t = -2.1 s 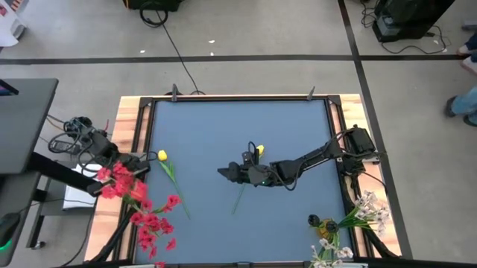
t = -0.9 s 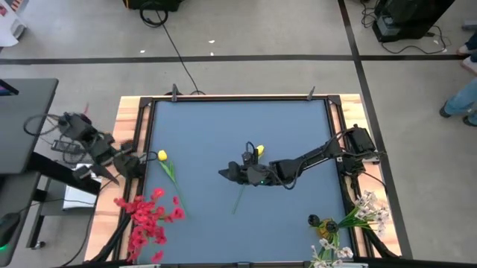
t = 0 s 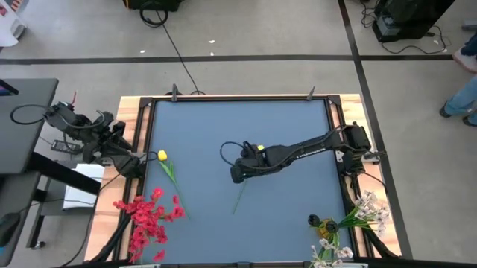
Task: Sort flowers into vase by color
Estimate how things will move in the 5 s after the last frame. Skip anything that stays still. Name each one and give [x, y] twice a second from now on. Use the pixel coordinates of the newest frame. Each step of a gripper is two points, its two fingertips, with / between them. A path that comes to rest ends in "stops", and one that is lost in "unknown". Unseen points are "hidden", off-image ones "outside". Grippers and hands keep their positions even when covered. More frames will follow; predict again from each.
yellow tulip: [250, 175] [250, 175] [250, 175] [249, 174] [247, 169] [227, 156] [199, 134] [192, 126] [192, 126] [169, 137] [131, 156]
robot's left gripper: [135, 150]/[131, 154] [140, 153]/[139, 154] [141, 151]/[140, 153] [141, 150]/[140, 152] [144, 140]/[144, 142] [150, 139]/[150, 141] [167, 138]/[170, 148] [182, 129]/[187, 138] [192, 127]/[195, 133] [181, 135]/[182, 136] [134, 168]/[134, 168]
robot's right gripper: [244, 171]/[250, 168] [253, 172]/[258, 171] [252, 163]/[257, 163] [251, 165]/[256, 165] [246, 163]/[250, 162] [219, 152]/[219, 152] [195, 126]/[195, 126] [189, 124]/[189, 124] [189, 127]/[189, 127] [190, 121]/[190, 116] [191, 116]/[193, 114]

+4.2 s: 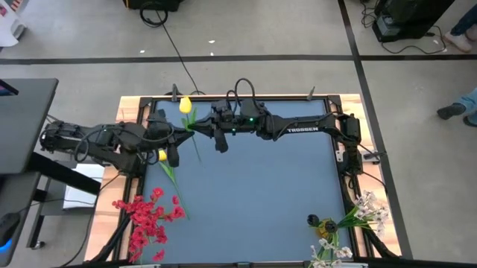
yellow tulip: [192, 126] [153, 144] [115, 163] [88, 180] [105, 189] [117, 193] [123, 198] [127, 205] stops
robot's left gripper: [194, 131]/[194, 132] [164, 140]/[164, 140] [119, 177]/[119, 177] [93, 189]/[93, 190] [111, 198]/[110, 198] [123, 200]/[122, 200] [125, 196]/[111, 201] [128, 182]/[114, 190] [147, 154]/[147, 162] [157, 153]/[164, 157] [161, 167]/[169, 168]
robot's right gripper: [189, 127]/[189, 126] [191, 119]/[192, 116] [191, 123]/[195, 122] [196, 141]/[199, 140] [197, 149]/[200, 148] [196, 150]/[200, 150] [194, 153]/[197, 153] [201, 160]/[206, 159] [193, 170]/[198, 169] [204, 170]/[209, 168] [218, 172]/[223, 170]

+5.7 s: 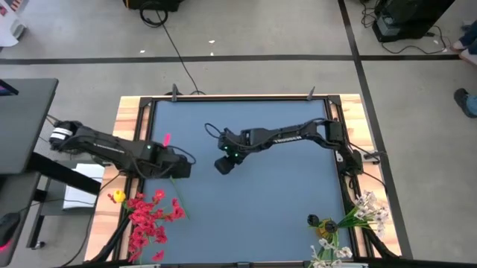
yellow tulip: [172, 179] [172, 179] [175, 174] [182, 161] [189, 148] [137, 152] [85, 155] [82, 179] [66, 184] [73, 184] [102, 197]
robot's left gripper: [169, 176]/[178, 176] [166, 182]/[176, 181] [172, 182]/[176, 181] [181, 176]/[182, 176] [185, 159]/[185, 159] [166, 154]/[166, 155] [109, 155]/[109, 156] [95, 187]/[94, 188] [73, 195]/[72, 195] [97, 194]/[96, 194] [103, 210]/[102, 210]
robot's right gripper: [224, 168]/[228, 164] [224, 164]/[228, 160] [224, 166]/[228, 163] [224, 169]/[228, 166] [220, 177]/[225, 175] [212, 179]/[218, 178] [211, 184]/[217, 184] [211, 192]/[217, 192] [213, 190]/[218, 190] [212, 184]/[218, 184] [215, 185]/[221, 184]

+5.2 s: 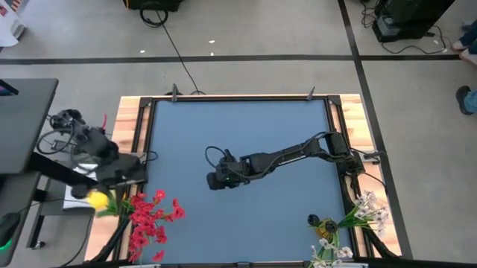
yellow tulip: [111, 206] [114, 214] [123, 220] [138, 222] [146, 227] [155, 231] stops
robot's left gripper: [117, 216]/[117, 216] [124, 222]/[123, 222] [126, 224]/[124, 225] [132, 221]/[125, 225] [131, 214]/[130, 215] [131, 197]/[127, 200] [128, 201]/[123, 205] [130, 220]/[127, 225] [132, 217]/[130, 223] [131, 218]/[129, 223] [137, 214]/[135, 220]
robot's right gripper: [215, 186]/[221, 185] [216, 188]/[222, 188] [216, 189]/[221, 188] [216, 189]/[221, 188] [215, 187]/[221, 187] [213, 184]/[219, 183] [214, 179]/[219, 178] [221, 180]/[226, 177] stops

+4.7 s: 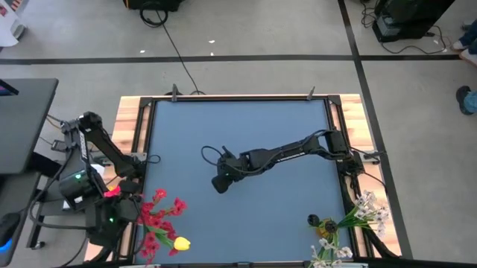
yellow tulip: [156, 232] [156, 232] [156, 232] [157, 232] [154, 234] [140, 235] [145, 177] [157, 140] [176, 136] [186, 136] [190, 134]
robot's left gripper: [130, 217]/[128, 223] [137, 217]/[134, 223] [141, 214]/[137, 224] [139, 215]/[137, 222] [133, 223]/[133, 224] [123, 229]/[122, 230] [142, 177]/[141, 177] [156, 157]/[156, 157] [168, 151]/[168, 151] [178, 151]/[178, 151] [177, 150]/[179, 157]
robot's right gripper: [221, 180]/[226, 176] [221, 180]/[226, 176] [221, 179]/[226, 176] [221, 181]/[226, 177] [221, 181]/[226, 177] [221, 183]/[226, 179] [193, 186]/[196, 182] [190, 155]/[191, 145] [179, 147]/[180, 135] [179, 142]/[180, 134] [182, 141]/[182, 140]

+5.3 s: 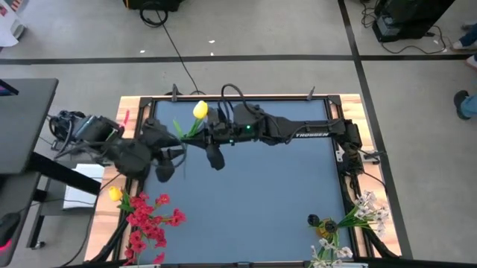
yellow tulip: [191, 133] [187, 134] [167, 128] [130, 167] [125, 151] [111, 193] [110, 211] [118, 213] [125, 215] [130, 223] [132, 228]
robot's left gripper: [182, 143]/[185, 151] [193, 144]/[194, 148] [175, 138]/[175, 139] [138, 178]/[137, 178] [136, 163]/[136, 164] [112, 214]/[111, 215] [120, 221]/[119, 222] [125, 223]/[125, 223] [129, 223]/[126, 225] [128, 213]/[117, 221] [138, 173]/[130, 183]
robot's right gripper: [182, 142]/[182, 141] [183, 142]/[183, 142] [186, 130]/[187, 123] [192, 125]/[196, 118] [195, 122]/[200, 117] [199, 123]/[205, 119] [201, 132]/[207, 127] [202, 132]/[208, 128] [201, 130]/[207, 126] [201, 131]/[207, 127] [202, 134]/[208, 129]

